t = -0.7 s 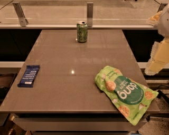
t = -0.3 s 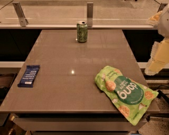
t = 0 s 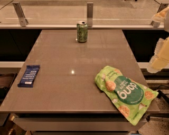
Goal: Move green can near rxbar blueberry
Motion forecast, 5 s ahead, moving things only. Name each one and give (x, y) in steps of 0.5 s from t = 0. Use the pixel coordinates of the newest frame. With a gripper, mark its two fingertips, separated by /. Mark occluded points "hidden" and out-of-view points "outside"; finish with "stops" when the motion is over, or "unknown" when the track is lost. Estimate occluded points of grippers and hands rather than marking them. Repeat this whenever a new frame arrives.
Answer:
robot gripper with yellow fingers: (151, 70)/(153, 18) (149, 60)/(161, 12) (142, 51)/(160, 9) (131, 43)/(154, 8) (123, 39)/(146, 9) (117, 38)/(140, 11) (115, 39)/(138, 12) (109, 40)/(132, 15) (104, 40)/(127, 16) (100, 38)/(122, 17) (100, 35)/(120, 16)

